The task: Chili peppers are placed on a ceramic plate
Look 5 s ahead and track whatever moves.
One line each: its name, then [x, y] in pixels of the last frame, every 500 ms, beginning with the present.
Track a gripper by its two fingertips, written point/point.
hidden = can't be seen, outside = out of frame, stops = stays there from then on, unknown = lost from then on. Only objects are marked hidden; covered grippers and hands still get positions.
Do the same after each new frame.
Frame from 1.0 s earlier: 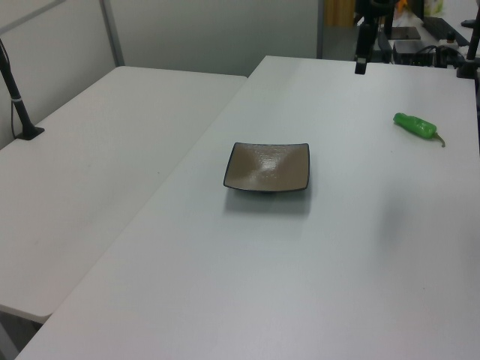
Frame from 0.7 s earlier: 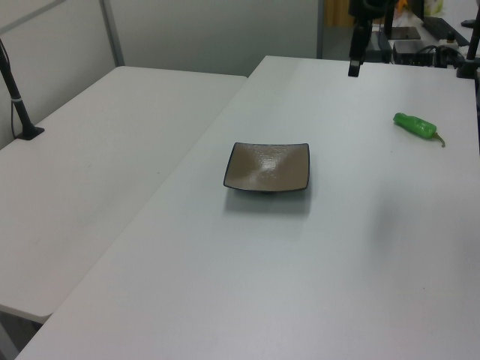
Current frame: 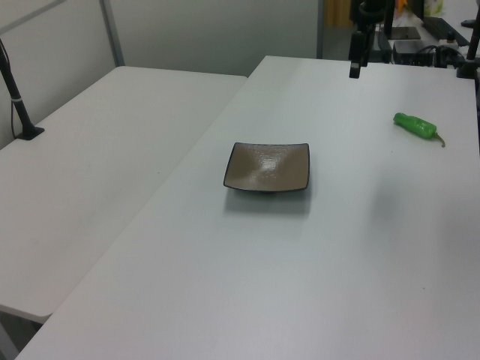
green chili pepper: [416, 126] [416, 126] [416, 126] [416, 126] [416, 126] [416, 126] [416, 126] [418, 127] [413, 120] [396, 102] [367, 90]
gripper: [361, 67]/[353, 78] [381, 66]/[367, 75] [392, 83]/[376, 94] [408, 92]/[393, 105] [411, 105]/[398, 119] [416, 114]/[404, 128] [418, 123]/[408, 135] [415, 128]/[410, 134] [412, 126]/[408, 132] [396, 104]/[392, 109] [361, 92]/[358, 97]

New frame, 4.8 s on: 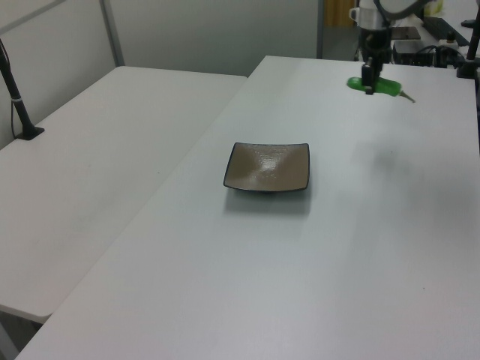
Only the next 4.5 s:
green chili pepper: [376, 86] [347, 98] [307, 120] [283, 142] [271, 157] [268, 163] stops
gripper: [374, 91]/[370, 96] [343, 103]/[339, 108] [305, 123]/[299, 127] [277, 143]/[268, 145] [265, 158]/[256, 159] [271, 153]/[248, 157] [279, 123]/[255, 126] [341, 65]/[318, 74] [362, 55]/[354, 68] [355, 63]/[352, 76]

